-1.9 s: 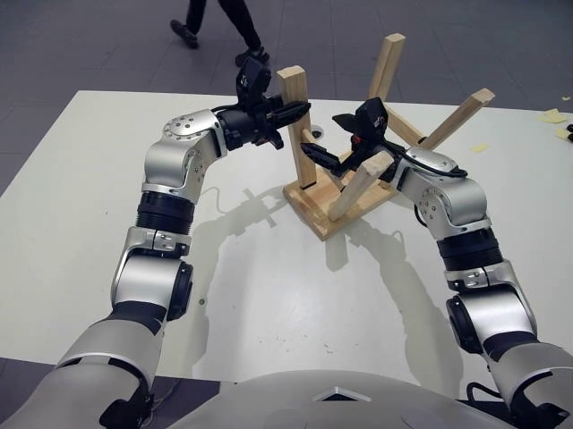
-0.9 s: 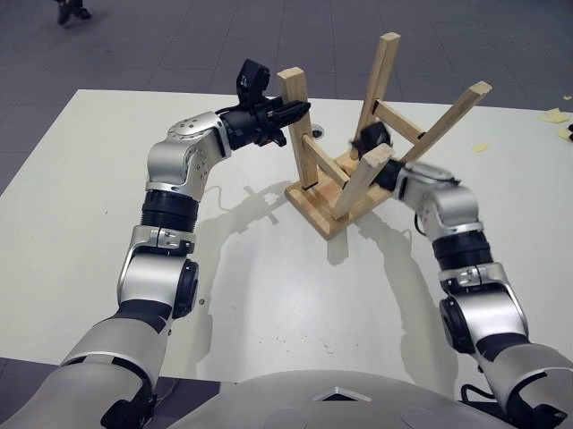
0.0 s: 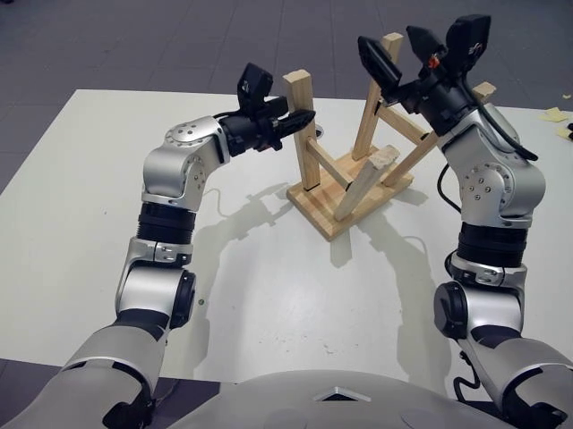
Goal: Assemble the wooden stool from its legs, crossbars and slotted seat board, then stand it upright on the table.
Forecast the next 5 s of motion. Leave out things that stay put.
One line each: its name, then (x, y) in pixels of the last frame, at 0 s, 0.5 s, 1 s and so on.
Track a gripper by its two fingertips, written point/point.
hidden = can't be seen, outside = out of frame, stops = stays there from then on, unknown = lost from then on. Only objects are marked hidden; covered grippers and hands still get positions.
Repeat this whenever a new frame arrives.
left gripper: (315, 114)/(303, 99) outside outside (329, 30)/(290, 28) (256, 23)/(235, 28) (260, 23)/(236, 25) (328, 29)/(286, 19) (343, 13)/(295, 7) (364, 22)/(318, 10) (344, 6)/(297, 3) (345, 39)/(302, 36)
right gripper: (360, 37)/(407, 27) (377, 16)/(427, 12) (386, 6)/(438, 7) (362, 38)/(409, 41) (320, 112)/(352, 95) (333, 112)/(363, 96) (386, 56)/(426, 61) (404, 30)/(450, 41) (394, 34)/(445, 39) (444, 7)/(489, 8) (416, 32)/(465, 36)

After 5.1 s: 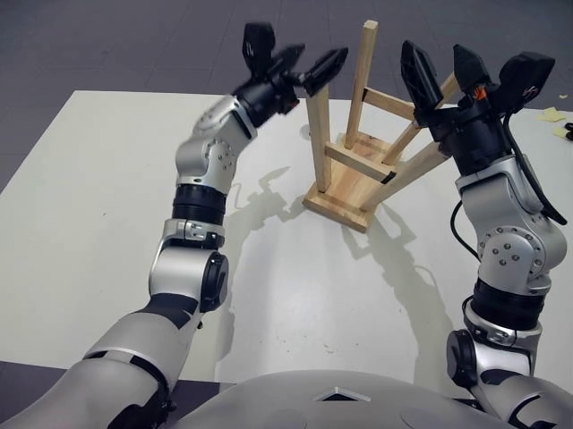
wooden stool: (368, 142) (369, 142) (369, 142) (369, 142) (370, 143) (370, 143) (370, 143) (370, 143) (370, 143) (381, 144) (389, 146)
left gripper: (347, 49)/(305, 45) (323, 37)/(283, 39) (367, 0)/(317, 0) (354, 10)/(318, 12) (341, 21)/(318, 23) outside outside (376, 0)/(322, 0) (372, 0)/(321, 0) (384, 33)/(357, 41) (393, 0)/(354, 0)
right gripper: (406, 40)/(456, 45) (415, 22)/(452, 42) (452, 0)/(487, 0) (440, 0)/(477, 5) (428, 0)/(468, 10) (452, 0)/(491, 0) (409, 0)/(453, 9) (389, 21)/(440, 28) (394, 22)/(444, 29) (399, 19)/(449, 26) (482, 4)/(513, 18)

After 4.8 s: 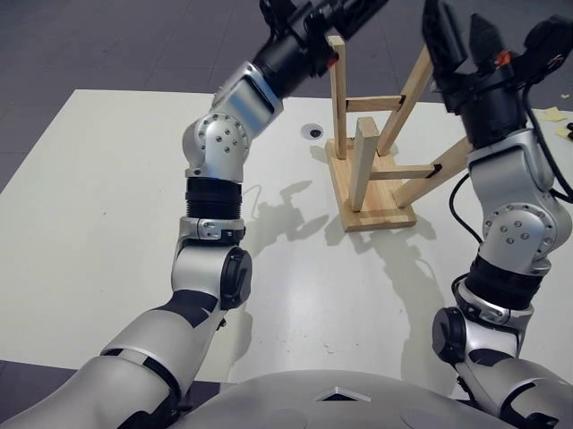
wooden stool: (389, 146) (389, 146) (376, 142) (374, 143) (372, 143) (372, 143) (371, 143) (367, 144) (366, 152) (372, 159) (373, 160)
left gripper: (393, 0)/(354, 0) outside (224, 0)/(184, 0) (316, 0)/(271, 3) (409, 0)/(358, 6) (397, 4)/(348, 10) (394, 0)/(354, 0) (395, 20)/(355, 25) outside outside (256, 151)/(225, 113)
right gripper: (430, 0)/(474, 14) (560, 11)/(571, 22) (448, 70)/(517, 65) (441, 56)/(506, 56) (435, 42)/(495, 46) (432, 44)/(492, 48) (424, 58)/(483, 59) (418, 70)/(474, 70) (376, 108)/(427, 95) outside (511, 91)/(571, 100)

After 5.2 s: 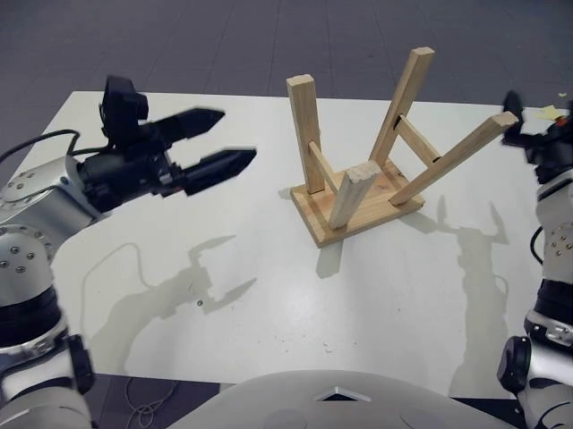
wooden stool: (373, 160) (330, 162) (328, 162) (333, 162) (334, 170) (325, 163) (305, 157) (292, 162) (291, 161) (293, 159) (295, 164)
left gripper: (256, 151)/(225, 113) (272, 213)/(250, 168) (282, 231)/(266, 182) (287, 218)/(276, 179) (285, 220)/(277, 197) (283, 189)/(274, 182) (271, 152)/(256, 148) (251, 173)/(231, 155) (257, 224)/(236, 182) (252, 214)/(239, 181) (248, 214)/(241, 197)
right gripper: (511, 91)/(571, 100) (419, 144)/(463, 136) (379, 236)/(393, 201) (356, 230)/(374, 196) (360, 230)/(371, 207) (360, 199)/(370, 191) (364, 164)/(378, 163) (377, 170)/(392, 160) (364, 212)/(381, 177) (335, 221)/(352, 193) (330, 219)/(342, 203)

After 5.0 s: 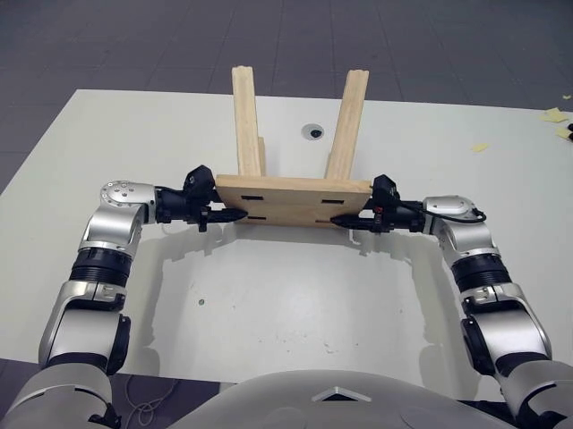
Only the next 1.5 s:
wooden stool: (295, 164) (311, 143) (328, 107) (360, 105)
left gripper: (248, 214)/(241, 197) (250, 172)/(240, 161) (236, 76)/(223, 83) (150, 0)/(127, 0)
right gripper: (330, 219)/(342, 203) (357, 181)/(369, 174) (418, 80)/(418, 94) (530, 3)/(518, 25)

